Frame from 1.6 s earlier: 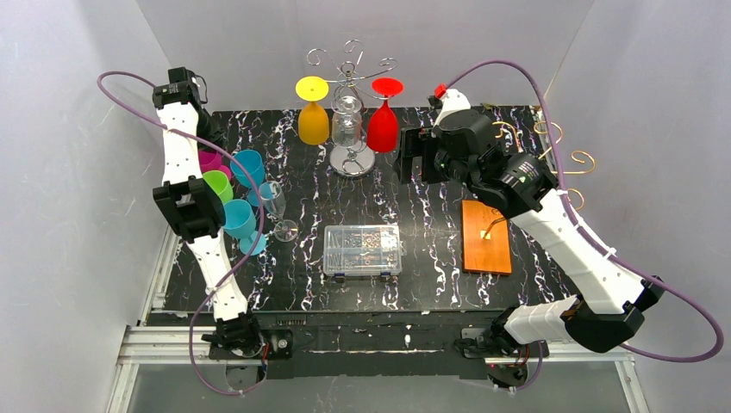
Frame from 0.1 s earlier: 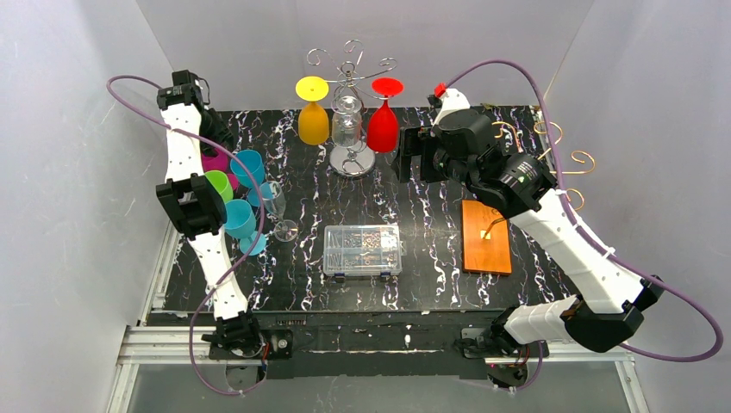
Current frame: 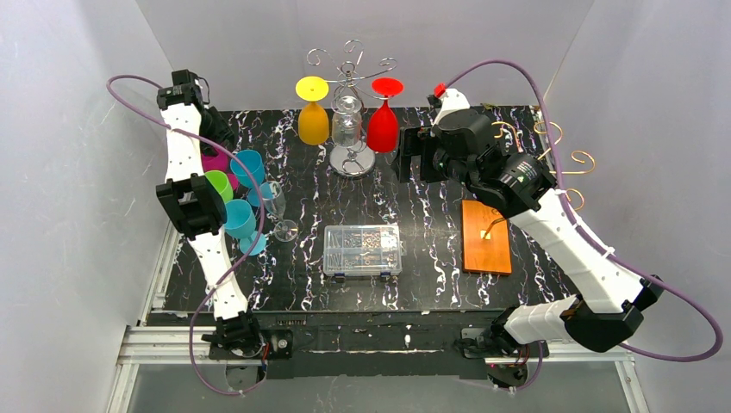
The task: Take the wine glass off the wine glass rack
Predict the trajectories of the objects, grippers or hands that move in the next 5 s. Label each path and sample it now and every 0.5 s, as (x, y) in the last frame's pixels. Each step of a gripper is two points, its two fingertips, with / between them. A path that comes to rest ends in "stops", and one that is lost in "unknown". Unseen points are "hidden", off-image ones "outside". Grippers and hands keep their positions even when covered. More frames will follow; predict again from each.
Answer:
robot's left gripper: (219, 156)/(231, 148) (211, 148)/(231, 135) (197, 133)/(227, 113) (213, 147)/(250, 131) (244, 182)/(284, 174) (258, 192)/(298, 186) stops
robot's right gripper: (393, 164)/(429, 159) (391, 161)/(428, 156) (384, 154)/(421, 148) (370, 124)/(409, 118) (373, 106)/(410, 101) (379, 83)/(417, 80) (382, 81)/(418, 78) (376, 86)/(410, 83) (374, 83)/(408, 81) stops

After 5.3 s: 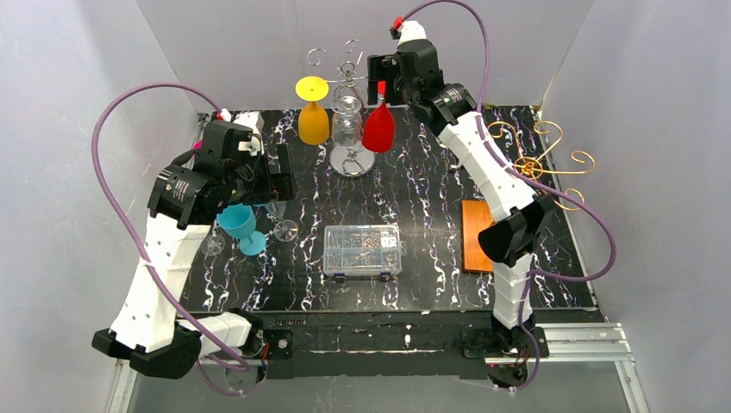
red wine glass: (380, 120) (380, 119) (382, 118) (385, 118) (380, 119) (376, 120) (376, 117) (380, 114) (384, 111) (388, 111) (393, 113)
robot's right gripper: (370, 89)/(403, 86) (373, 89)/(401, 86) (377, 83)/(407, 81) (378, 86)/(407, 83) (369, 92)/(398, 86) (366, 91)/(394, 85) (367, 88)/(396, 83) (370, 83)/(400, 79) (376, 81)/(406, 77) (377, 81)/(407, 78) (383, 81)/(413, 78)

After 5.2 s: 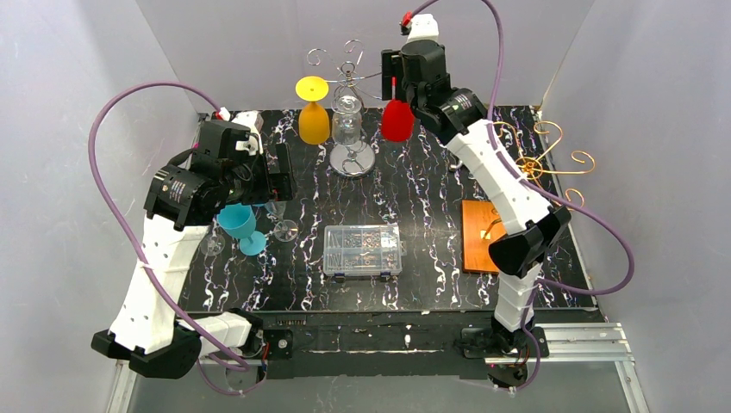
red wine glass: (397, 112) (405, 119) (412, 131) (406, 145) (394, 140) (385, 135) (379, 132) (362, 137) (345, 142) (321, 177) (284, 239)
robot's left gripper: (256, 192)/(297, 188) (273, 194)/(311, 187) (304, 205)/(336, 194) (349, 192)/(373, 179) (365, 181)/(381, 168) (368, 166)/(376, 155) (360, 150)/(359, 145) (353, 135)/(353, 135) (338, 143)/(338, 143) (300, 206)/(302, 206) (274, 268)/(276, 268)
robot's right gripper: (391, 80)/(422, 77) (399, 89)/(430, 85) (408, 99)/(441, 96) (402, 112)/(433, 109) (394, 106)/(424, 106) (390, 100)/(419, 103) (403, 86)/(427, 94) (404, 94)/(426, 105) (409, 107)/(437, 115) (396, 127)/(428, 131) (372, 136)/(408, 134)

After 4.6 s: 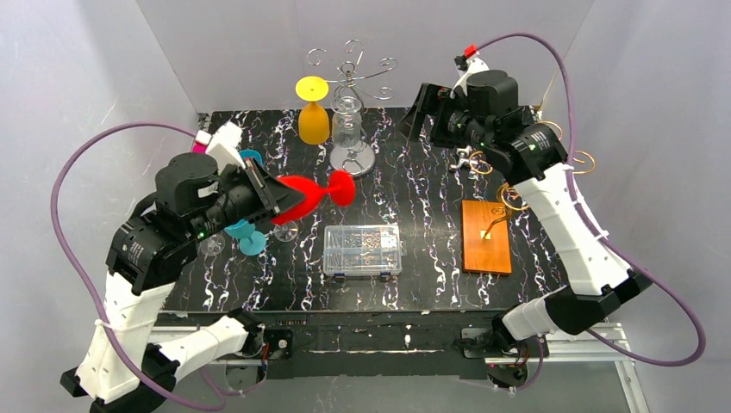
red wine glass: (312, 196) (275, 252) (249, 275) (239, 266) stops
robot's left gripper: (304, 193)/(305, 193) (277, 266)/(279, 266) (259, 264)/(260, 263) (247, 250)/(248, 250) (246, 252)/(248, 251) (246, 253)/(249, 251) (237, 250)/(249, 244) (224, 239)/(250, 225) (245, 216)/(283, 204) (267, 215)/(303, 209) (269, 215)/(305, 210)
robot's right gripper: (398, 126)/(430, 131) (373, 135)/(408, 134) (374, 136)/(409, 133) (374, 137)/(409, 134) (374, 139)/(409, 136) (374, 140)/(409, 137) (374, 140)/(409, 137) (370, 122)/(406, 119) (350, 119)/(386, 112) (342, 119)/(379, 111) (337, 116)/(374, 108)

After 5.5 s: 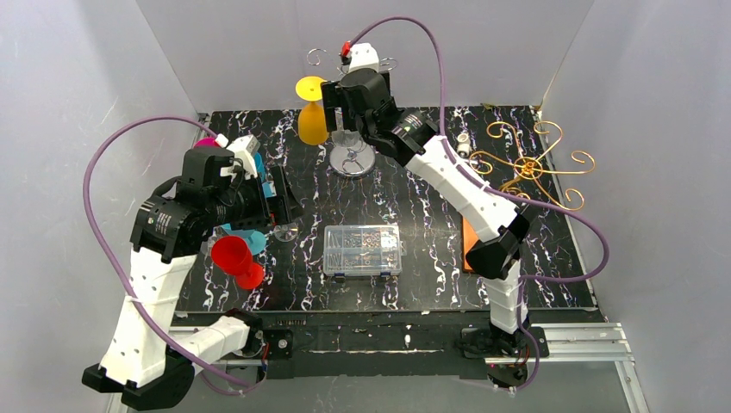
robot's right gripper: (332, 111)/(368, 104) (336, 103)/(370, 98) (335, 104)/(366, 100) (338, 104)/(362, 101) (338, 103)/(362, 100) (339, 102)/(362, 100) (338, 103)/(361, 99) (334, 102)/(357, 98) (328, 105)/(351, 100) (327, 102)/(349, 97) (329, 98)/(352, 93)

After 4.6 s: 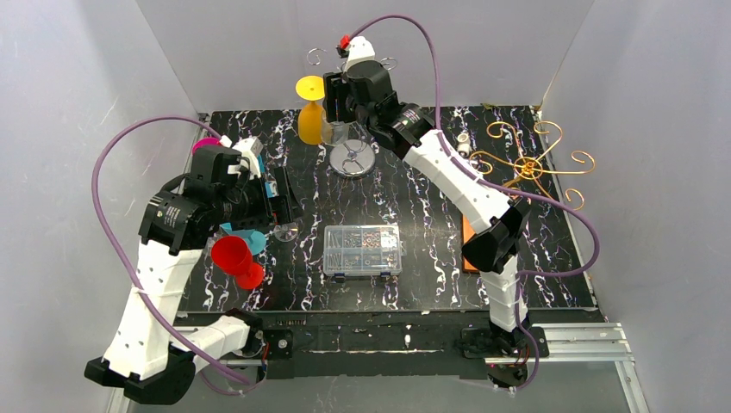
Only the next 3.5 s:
clear wine glass: (336, 119) (339, 115) (342, 114) (347, 113) (351, 112) (356, 112) (364, 114) (370, 115)
robot's left gripper: (268, 218)/(304, 213) (268, 218)/(305, 212) (268, 218)/(305, 212) (268, 218)/(305, 212) (269, 218)/(305, 212) (274, 214)/(309, 208) (292, 198)/(323, 187) (333, 173)/(356, 156)
robot's right gripper: (327, 102)/(349, 97) (329, 98)/(352, 93) (333, 96)/(356, 91) (338, 93)/(361, 89) (344, 92)/(367, 88) (348, 95)/(371, 91) (360, 94)/(384, 91) (367, 100)/(392, 97)

